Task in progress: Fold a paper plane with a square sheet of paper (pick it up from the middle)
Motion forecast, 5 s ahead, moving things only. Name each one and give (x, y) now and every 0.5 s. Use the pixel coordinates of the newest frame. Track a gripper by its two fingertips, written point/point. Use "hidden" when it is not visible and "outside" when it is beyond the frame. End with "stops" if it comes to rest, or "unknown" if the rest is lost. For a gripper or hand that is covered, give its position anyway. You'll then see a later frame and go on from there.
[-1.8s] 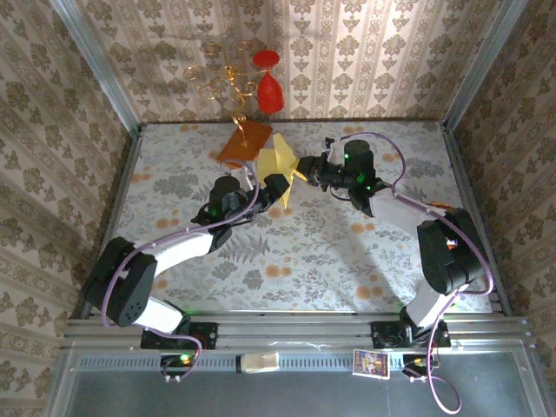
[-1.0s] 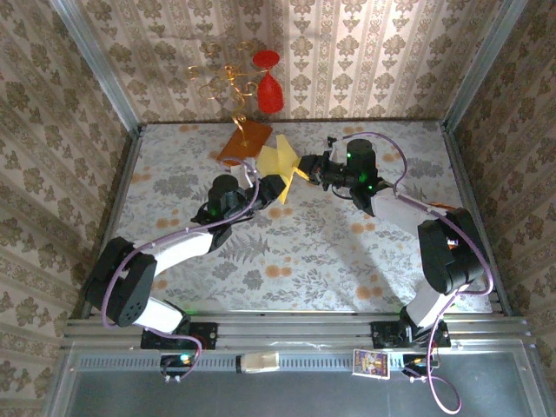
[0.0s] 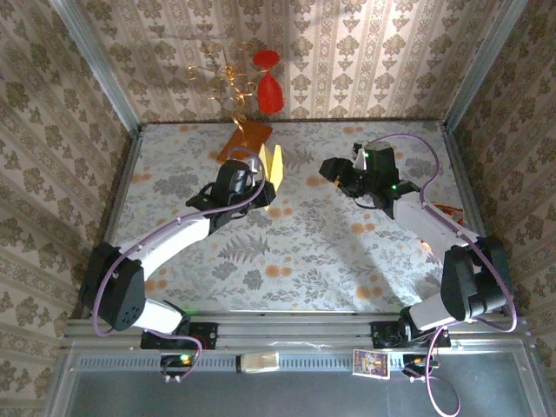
yellow folded paper: (270, 172) (275, 189) (280, 205) (280, 209) (280, 209) (285, 212) (291, 215) (295, 217) stops
robot's left gripper: (272, 190)/(274, 190) (264, 201)/(266, 202) (271, 212)/(280, 220) (267, 207)/(288, 213) (277, 208)/(290, 208) (272, 210)/(283, 210) (274, 212)/(285, 213) (288, 219)/(297, 220) stops
robot's right gripper: (321, 168)/(333, 177) (344, 178)/(358, 187) (361, 179)/(374, 190) (356, 184)/(369, 195) (350, 187)/(362, 198) (348, 189)/(360, 200) (342, 192)/(354, 202) (316, 217)/(323, 222) (313, 225)/(317, 227) (309, 225)/(313, 228) (307, 221)/(310, 224)

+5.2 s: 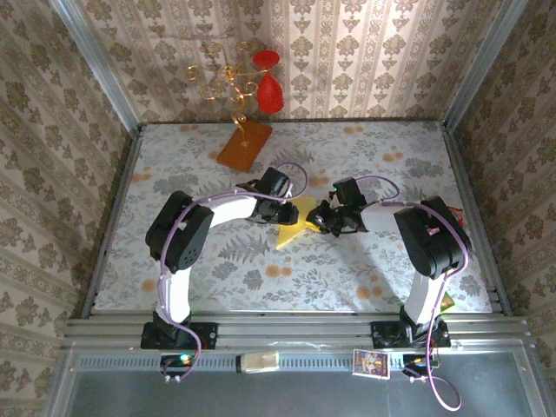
robot's left gripper: (288, 219)/(295, 220) (286, 218)/(293, 219) (278, 211)/(294, 214) (286, 223)/(302, 235) (290, 221)/(302, 231) (286, 229)/(296, 237) (289, 229)/(297, 236) (291, 228)/(297, 233) (291, 227)/(294, 230) (286, 228)/(288, 229) (292, 226)/(293, 226)
robot's right gripper: (307, 221)/(310, 224) (306, 223)/(307, 225) (306, 219)/(307, 220) (306, 217)/(307, 218) (307, 219)/(307, 219) (306, 219)/(307, 219) (306, 219)/(307, 220) (304, 216)/(307, 219) (316, 200)/(325, 211) (320, 202)/(329, 213) (319, 204)/(332, 215)

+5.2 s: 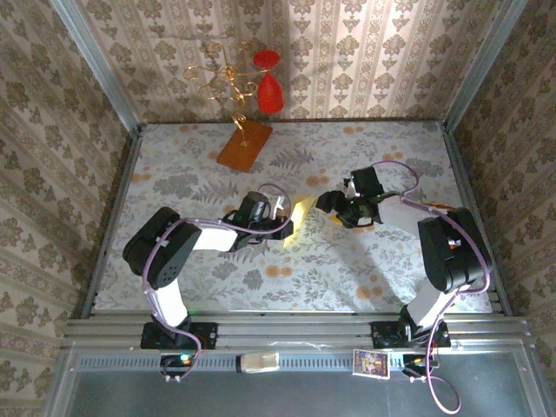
robot's left gripper: (294, 227)/(294, 227) (295, 232)/(295, 232) (295, 231)/(295, 230) (294, 232)/(294, 232) (294, 232)/(294, 232) (293, 232)/(295, 231) (288, 236)/(292, 235) stops
robot's right gripper: (318, 207)/(332, 217) (306, 213)/(323, 218) (302, 217)/(319, 219) (302, 218)/(320, 220) (301, 219)/(320, 221) (299, 221)/(320, 221) (300, 221)/(320, 221) (300, 221)/(320, 221) (301, 217)/(321, 217) (297, 211)/(309, 211) (291, 218)/(297, 218)

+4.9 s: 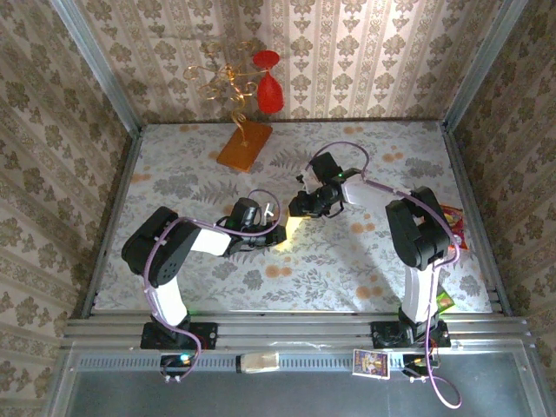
robot's left gripper: (288, 236)/(288, 236) (288, 236)/(288, 236) (288, 236)/(288, 236) (288, 236)/(288, 236) (287, 236)/(288, 235) (287, 236)/(288, 236) (286, 234)/(292, 233) (284, 225)/(292, 223) (284, 227)/(290, 226) stops
robot's right gripper: (291, 215)/(298, 215) (289, 220)/(295, 220) (287, 221)/(292, 221) (286, 218)/(292, 219) (304, 211)/(321, 211) (296, 213)/(314, 210) (297, 214)/(315, 210) (296, 214)/(314, 211) (296, 214)/(314, 211) (297, 213)/(314, 211) (303, 213)/(318, 213)

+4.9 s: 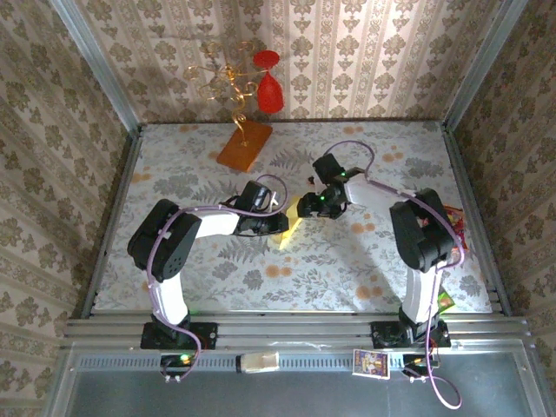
robot's left gripper: (284, 228)/(288, 227) (284, 228)/(288, 227) (284, 228)/(288, 227) (284, 228)/(288, 227) (285, 228)/(287, 228) (282, 227)/(287, 227) (292, 224)/(294, 224) (293, 231)/(294, 231) (293, 234)/(294, 234) (293, 237)/(294, 237) (292, 240)/(292, 240)
robot's right gripper: (303, 214)/(320, 214) (294, 215)/(298, 215) stops

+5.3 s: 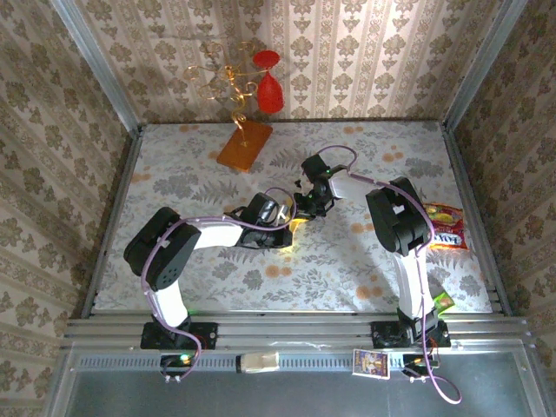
robot's left gripper: (292, 242)/(292, 242) (289, 248)/(289, 248) (286, 254)/(287, 254) (280, 241)/(280, 241) (286, 241)/(287, 241) (285, 244)/(285, 244) (285, 244)/(285, 244) (285, 243)/(285, 243) (292, 223)/(293, 223) (288, 224)/(288, 224) (288, 224)/(288, 224)

